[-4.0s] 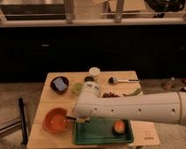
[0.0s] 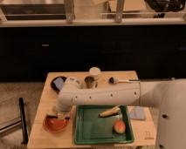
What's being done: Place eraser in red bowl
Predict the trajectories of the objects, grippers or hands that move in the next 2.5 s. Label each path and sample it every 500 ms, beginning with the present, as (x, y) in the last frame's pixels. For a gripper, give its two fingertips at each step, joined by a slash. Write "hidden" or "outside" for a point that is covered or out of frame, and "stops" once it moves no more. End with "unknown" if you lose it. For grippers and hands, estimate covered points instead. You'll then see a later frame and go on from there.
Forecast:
eraser with black felt: (58, 114) (57, 114) (54, 115) (51, 116) stops
robot's right gripper: (58, 112)/(59, 110) (57, 112)/(57, 111) (53, 113)/(53, 111) (50, 114)/(49, 113) (50, 115)/(48, 113) (55, 119)/(48, 108)

